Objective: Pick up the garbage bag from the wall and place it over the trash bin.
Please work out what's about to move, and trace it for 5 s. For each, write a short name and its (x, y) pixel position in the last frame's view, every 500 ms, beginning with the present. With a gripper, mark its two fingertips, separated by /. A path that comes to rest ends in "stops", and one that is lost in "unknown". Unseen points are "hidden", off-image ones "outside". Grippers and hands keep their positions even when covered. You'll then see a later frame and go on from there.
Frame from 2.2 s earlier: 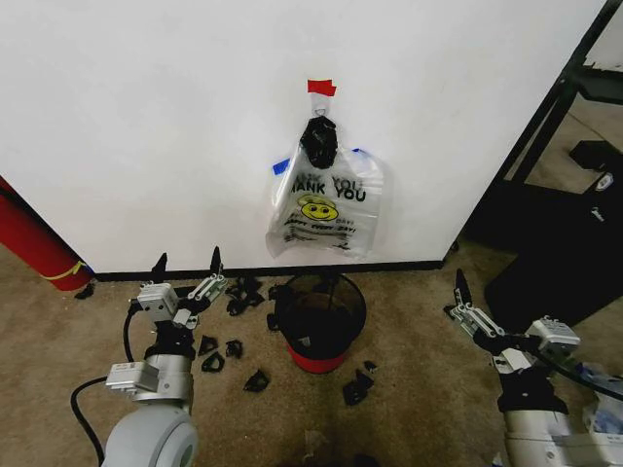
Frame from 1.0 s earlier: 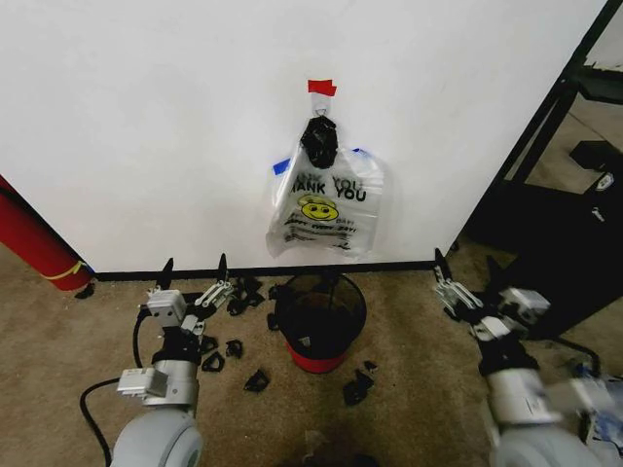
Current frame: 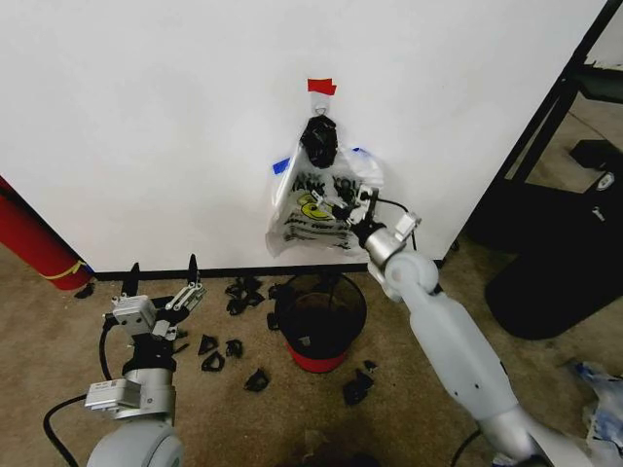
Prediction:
robot's left gripper: (140, 265)/(192, 256) (136, 269)/(189, 260) (140, 271)/(191, 261) (145, 272)/(195, 263) (146, 274)/(196, 264) (149, 273)/(199, 263) (153, 273)/(203, 263) (158, 271)/(207, 262) (156, 269)/(206, 260) (159, 269)/(208, 261) (152, 273)/(202, 264)
robot's right gripper: (334, 189)/(311, 187) (327, 167)/(303, 164) (321, 161)/(298, 159) (321, 160)/(312, 159) (324, 160)/(323, 160) (326, 171)/(326, 171) (341, 208)/(341, 208) (362, 238)/(362, 238) (382, 270)/(382, 270) (377, 239)/(371, 239) (339, 197)/(324, 188)

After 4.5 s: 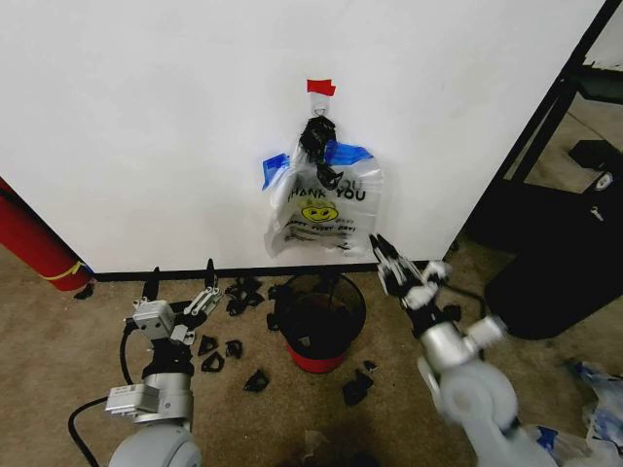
translucent smiley plastic bag with blue handles: (322, 200) (322, 200) (322, 200) (323, 203) (325, 207) (330, 226) (353, 233) (372, 235) (366, 240) (365, 244) (350, 232)
robot's left gripper: (159, 269)/(208, 261) (152, 273)/(202, 264) (149, 275)/(199, 264) (146, 275)/(197, 264) (150, 274)/(200, 263) (150, 272)/(202, 262) (150, 272)/(201, 262) (146, 278)/(199, 267) (150, 281)/(201, 270) (152, 285)/(202, 274) (171, 285)/(219, 277)
robot's right gripper: (377, 239)/(371, 239) (339, 197)/(324, 188) (327, 175)/(322, 166) (333, 174)/(333, 173) (352, 215)/(352, 215) (376, 265)/(375, 265) (396, 304)/(395, 304) (399, 326)/(398, 326) (403, 344)/(403, 344) (406, 365)/(406, 365) (380, 297)/(379, 297)

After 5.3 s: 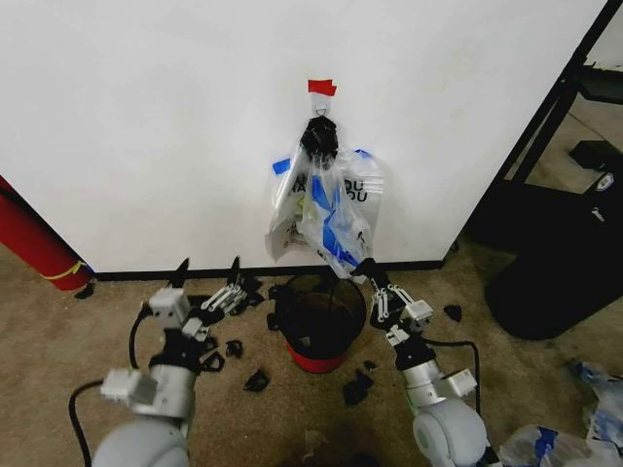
translucent smiley plastic bag with blue handles: (337, 221) (337, 220) (339, 220) (338, 220) (334, 221) (331, 222) (333, 223) (319, 224) stops
robot's left gripper: (191, 261)/(237, 259) (280, 224)/(318, 226) (308, 228)/(335, 228) (326, 229)/(336, 229) (336, 229)/(337, 229) (294, 221)/(294, 221) (309, 223)/(310, 223) (312, 228)/(312, 228) (314, 230)/(314, 230) (316, 233)/(316, 233) (319, 232)/(319, 232)
robot's right gripper: (370, 265)/(370, 265) (365, 266)/(365, 266) (377, 267)/(377, 267) (377, 268)/(377, 268) (382, 267)/(382, 267) (397, 272)/(396, 272) (444, 263)/(418, 265) (423, 242)/(392, 246) (403, 219)/(373, 236) (351, 223)/(334, 240) (328, 233)/(326, 234)

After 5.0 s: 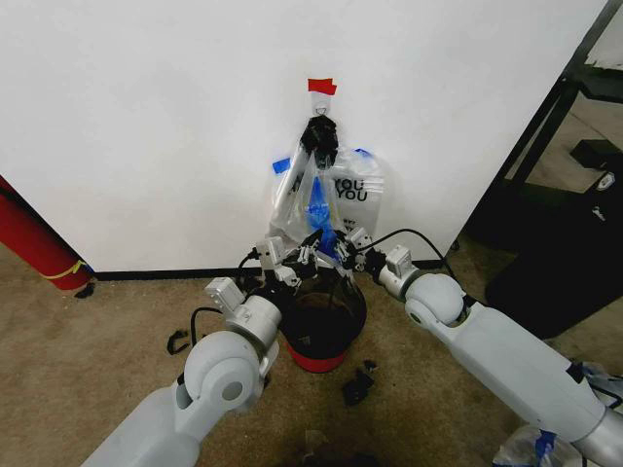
translucent smiley plastic bag with blue handles: (319, 224) (319, 221) (334, 216) (348, 214) (339, 219) (334, 221) (334, 222) (334, 222) (334, 221) (333, 228) (330, 248)
robot's left gripper: (319, 232)/(319, 232) (304, 233)/(304, 233) (285, 233)/(285, 233) (289, 230)/(289, 230) (297, 236)/(298, 236) (308, 245)/(308, 245) (310, 244)/(310, 244) (313, 244)/(313, 244) (309, 245)/(309, 245) (294, 248)/(294, 248) (274, 286)/(274, 286)
robot's right gripper: (328, 233)/(326, 234) (339, 212)/(339, 212) (396, 200)/(396, 200) (428, 216)/(428, 216) (437, 227)/(423, 227) (394, 218)/(362, 242) (364, 221)/(336, 236) (356, 226)/(345, 230) (357, 226)/(357, 227) (362, 218)/(362, 218) (404, 261)/(404, 261)

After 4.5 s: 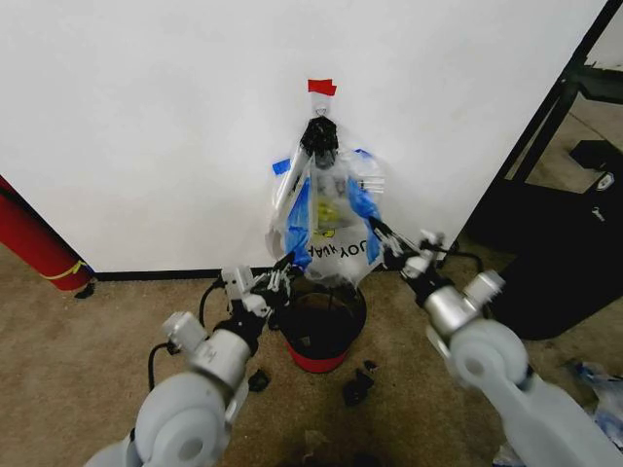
translucent smiley plastic bag with blue handles: (333, 228) (330, 248) (326, 269) (322, 279) (326, 284) (333, 271) (343, 255) (343, 251) (337, 256) (341, 258) (329, 277)
robot's left gripper: (294, 248)/(294, 248) (274, 286)/(274, 286) (249, 297)/(249, 297) (255, 272)/(255, 272) (257, 294)/(258, 294) (230, 260)/(231, 260) (219, 199)/(220, 199) (247, 203)/(248, 203) (256, 196)/(256, 196) (270, 205)/(270, 205) (266, 238)/(266, 238)
robot's right gripper: (362, 218)/(362, 218) (404, 261)/(404, 261) (407, 253)/(407, 253) (379, 254)/(379, 254) (402, 233)/(402, 233) (419, 211)/(418, 211) (440, 181)/(440, 181) (439, 184)/(439, 184) (427, 185)/(426, 185) (421, 199)/(420, 199) (391, 236)/(391, 236)

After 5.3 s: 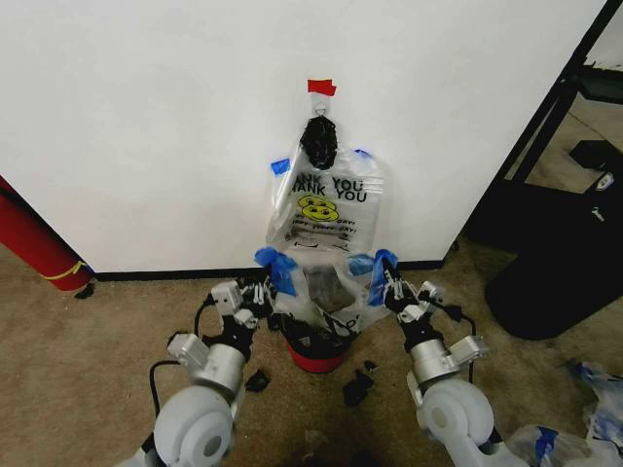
translucent smiley plastic bag with blue handles: (326, 292) (325, 302) (323, 309) (323, 313) (325, 321) (324, 327) (322, 328) (320, 328) (326, 328) (331, 327) (333, 327)
robot's left gripper: (269, 267)/(269, 267) (262, 294)/(262, 294) (256, 324)/(256, 324) (255, 343)/(255, 343) (258, 361)/(258, 361) (257, 365)/(257, 365) (261, 353)/(261, 353) (262, 356)/(263, 356) (245, 355)/(263, 358) (235, 353)/(278, 360) (231, 300)/(273, 306)
robot's right gripper: (384, 262)/(384, 262) (392, 290)/(392, 290) (390, 310)/(390, 310) (393, 321)/(393, 321) (399, 328)/(399, 328) (393, 325)/(393, 325) (389, 310)/(389, 310) (380, 306)/(380, 306) (409, 309)/(393, 309) (422, 322)/(388, 321) (469, 297)/(427, 296)

